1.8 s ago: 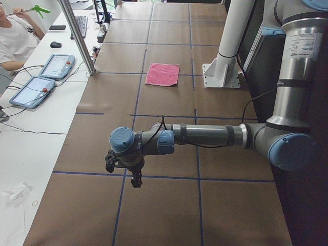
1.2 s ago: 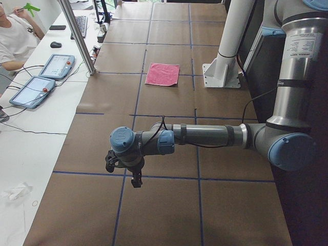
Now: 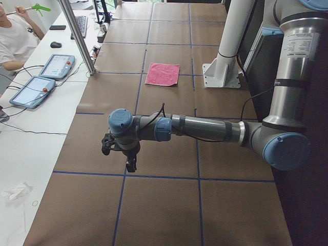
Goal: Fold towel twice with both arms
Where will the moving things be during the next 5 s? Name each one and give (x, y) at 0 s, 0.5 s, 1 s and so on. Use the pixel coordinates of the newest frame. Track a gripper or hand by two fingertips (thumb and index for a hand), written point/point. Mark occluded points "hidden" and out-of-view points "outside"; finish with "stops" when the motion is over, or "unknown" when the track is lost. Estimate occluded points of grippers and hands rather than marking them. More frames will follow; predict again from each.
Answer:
hand on the left: outside outside outside outside outside outside outside outside (34, 42)/(38, 44) (23, 33)/(26, 34) (11, 23)/(13, 22)
robot's left gripper: (135, 168)/(137, 150) (143, 122)/(144, 108) (157, 92)/(156, 82) (171, 85)/(168, 76) (174, 84)/(171, 77) (174, 86)/(172, 81) (174, 86)/(172, 82) (174, 84)/(173, 83) stops
robot's right gripper: outside outside (155, 4)/(155, 1) (151, 13)/(152, 10) (154, 19)/(156, 16) (155, 22)/(156, 18) (155, 22)/(157, 19) (155, 22)/(157, 19) (156, 24)/(158, 21) (161, 37)/(164, 34) (172, 55)/(176, 51)

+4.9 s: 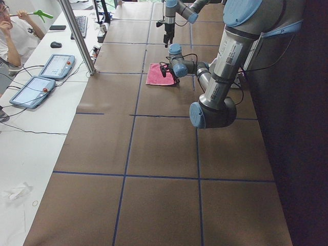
pink and grey towel: (163, 75) (163, 75) (163, 75) (163, 75) (163, 75) (163, 75) (161, 74) (158, 74) (156, 74) stops
green-handled reacher stick: (25, 14) (24, 17) (21, 21) (18, 25) (16, 27) (19, 24) (18, 23) stops
hand on the left: (9, 23)/(11, 22) (17, 25)/(20, 25) (19, 26)/(22, 26) (18, 27)/(21, 27) (17, 28)/(20, 28) (17, 28)/(20, 28) (15, 29)/(19, 29) (13, 29)/(17, 30) stops
hand on the right: (19, 15)/(17, 13) (18, 18)/(16, 15) (16, 19)/(13, 16) (13, 20)/(10, 17) (14, 19)/(11, 16) (22, 13)/(20, 9) (24, 10)/(23, 6) (23, 9)/(22, 5) stops
robot's left gripper: (175, 84)/(175, 84) (175, 83)/(175, 83) (175, 83)/(175, 83) (175, 83)/(175, 83) (175, 83)/(175, 83) (175, 83)/(175, 83) (173, 82)/(173, 82) (166, 80)/(166, 79) (162, 77)/(162, 77) (157, 79)/(157, 79) (155, 80)/(155, 80)
robot's right gripper: (169, 51)/(173, 47) (176, 64)/(180, 59) (177, 67)/(181, 63) (176, 67)/(179, 63) (177, 66)/(178, 65) (178, 66)/(178, 65) (174, 64)/(174, 64) (168, 61)/(168, 61) (164, 60)/(164, 60) (158, 59)/(158, 59) (153, 61)/(154, 61)

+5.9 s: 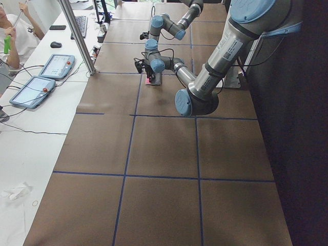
robot's left gripper: (150, 82)/(149, 79) (144, 85)/(140, 77) (146, 83)/(141, 74) (158, 80)/(153, 72) (163, 82)/(158, 76) (163, 83)/(160, 79) (161, 84)/(158, 80) (160, 84)/(158, 82) (159, 80)/(159, 80) (156, 70)/(156, 70) (152, 59)/(152, 59)
robot's right gripper: (150, 61)/(150, 61) (143, 59)/(147, 57) (138, 55)/(145, 51) (135, 49)/(141, 45) (133, 44)/(140, 41) (133, 44)/(140, 40) (134, 44)/(140, 40) (134, 44)/(140, 40) (134, 42)/(140, 39) (139, 36)/(144, 32) (144, 31)/(148, 27)

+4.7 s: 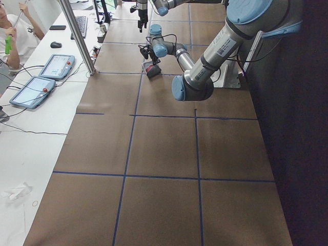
hand on the right: (22, 10)/(19, 6) (21, 10)/(19, 5) (21, 9)/(19, 5) (21, 9)/(19, 5) (21, 9)/(19, 5) (21, 9)/(19, 5) (21, 9)/(18, 5) (21, 9)/(18, 5) (21, 9)/(18, 5) (19, 11)/(16, 7) (18, 14)/(15, 11)
robot's left gripper: (154, 65)/(154, 65) (151, 57)/(151, 57) (150, 55)/(150, 55) (151, 55)/(150, 55) (149, 54)/(144, 46) (146, 61)/(141, 52) (146, 82)/(144, 71) (136, 113)/(136, 100) (131, 153)/(134, 136) (142, 180)/(145, 161) (149, 189)/(151, 169)
robot's right gripper: (142, 33)/(146, 29) (145, 30)/(148, 26) (145, 30)/(148, 26) (145, 30)/(148, 26) (146, 29)/(149, 25) (147, 24)/(149, 20) (151, 14)/(152, 9) (157, 1)/outside outside (164, 1)/outside (166, 1)/outside

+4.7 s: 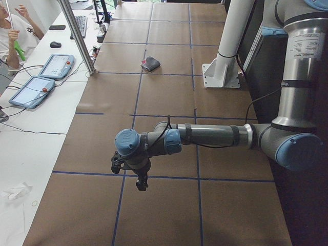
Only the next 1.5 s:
green-handled reacher stick: (12, 27) (14, 27) (17, 26) (18, 23)

